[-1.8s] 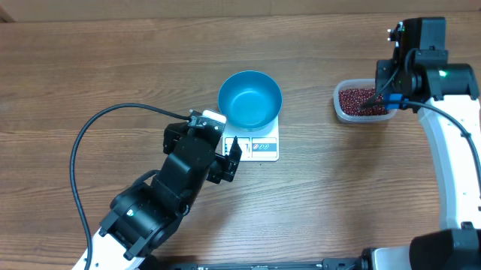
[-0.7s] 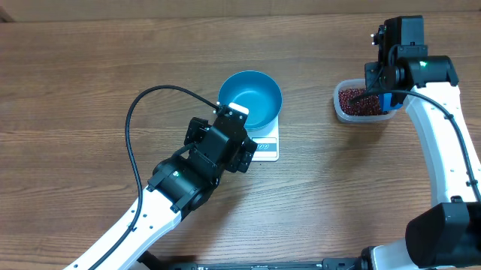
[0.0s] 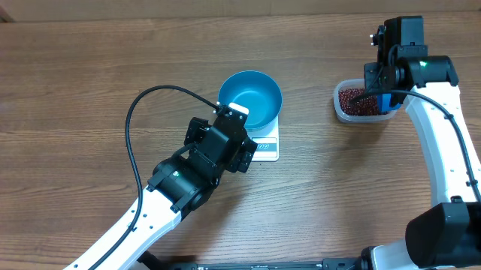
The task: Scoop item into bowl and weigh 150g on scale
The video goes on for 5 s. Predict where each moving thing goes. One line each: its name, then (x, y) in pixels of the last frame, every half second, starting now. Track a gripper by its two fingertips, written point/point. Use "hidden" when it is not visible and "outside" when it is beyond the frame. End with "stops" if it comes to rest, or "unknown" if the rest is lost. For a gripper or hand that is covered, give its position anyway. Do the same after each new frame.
blue measuring scoop: (387, 99) (385, 100) (384, 100) (383, 100) (379, 100) (375, 101) (371, 101) (367, 102) stops
robot's right gripper: (385, 78)/(385, 78) (381, 79)/(381, 79) (379, 80)/(379, 80) (377, 81)/(377, 81) (372, 81)/(372, 81) (366, 84)/(366, 84) (357, 87)/(357, 87) (351, 91)/(351, 91) (354, 89)/(354, 89) (359, 91)/(359, 91) (359, 89)/(359, 89)

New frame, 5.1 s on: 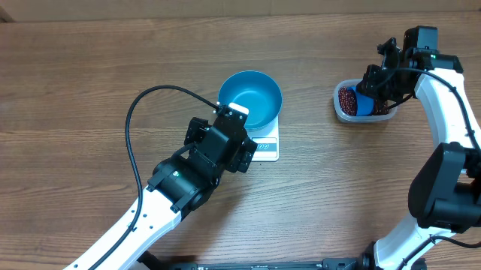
robot's right gripper: (359, 89)/(359, 89) (361, 89)/(361, 89) (363, 92)/(363, 92) (363, 92)/(363, 92) (371, 100)/(371, 100) (377, 101)/(377, 101) (381, 103)/(381, 103) (386, 103)/(386, 103) (388, 102)/(388, 102) (388, 100)/(388, 100) (389, 97)/(389, 97)

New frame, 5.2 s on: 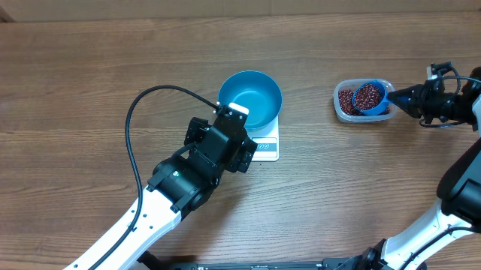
blue measuring scoop: (374, 97) (375, 96) (374, 93) (374, 88) (373, 83) (372, 81) (347, 79) (325, 79) (299, 79) (260, 84) (251, 92)
robot's right gripper: (389, 97)/(389, 97) (390, 96)/(390, 96) (389, 93)/(389, 93) (389, 91)/(389, 91) (388, 84)/(388, 84) (387, 83)/(387, 83) (360, 81)/(360, 81) (340, 80)/(340, 80) (313, 78)/(313, 78) (275, 80)/(275, 80) (264, 88)/(264, 88)

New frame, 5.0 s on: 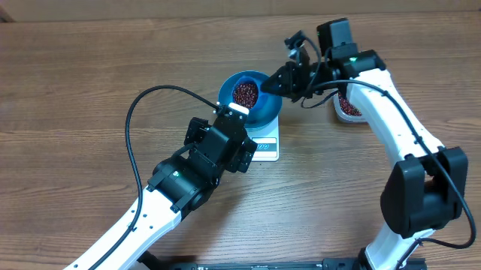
blue measuring scoop: (251, 92) (256, 97) (258, 91) (259, 91) (261, 91) (262, 92) (264, 91) (263, 88) (257, 87) (253, 87) (253, 89)

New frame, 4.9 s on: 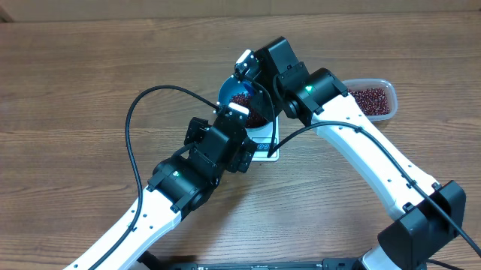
blue measuring scoop: (253, 89) (253, 89) (292, 68) (338, 70) (367, 79) (379, 73) (368, 74) (362, 80) (361, 89) (359, 97) (362, 101)
robot's right gripper: (263, 92)/(263, 92) (263, 92)/(263, 92) (288, 65)/(288, 65) (350, 70)/(350, 70) (371, 78)/(371, 78) (384, 71)/(384, 71) (371, 68)/(371, 68) (371, 74)/(371, 74) (369, 88)/(369, 88) (351, 96)/(351, 96) (353, 96)/(353, 96)

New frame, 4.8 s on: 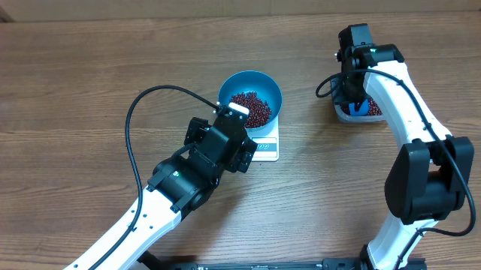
blue measuring scoop: (358, 102) (367, 100) (367, 97) (371, 95) (367, 85) (360, 73) (328, 76) (304, 80) (283, 82) (272, 84) (266, 87)
robot's right gripper: (349, 97)/(349, 97) (369, 94)/(369, 94) (378, 94)/(378, 94) (381, 91)/(381, 91) (384, 83)/(384, 83) (385, 65)/(385, 65) (336, 71)/(336, 71) (296, 83)/(296, 83) (275, 77)/(275, 77) (265, 79)/(265, 79) (268, 77)/(268, 77)

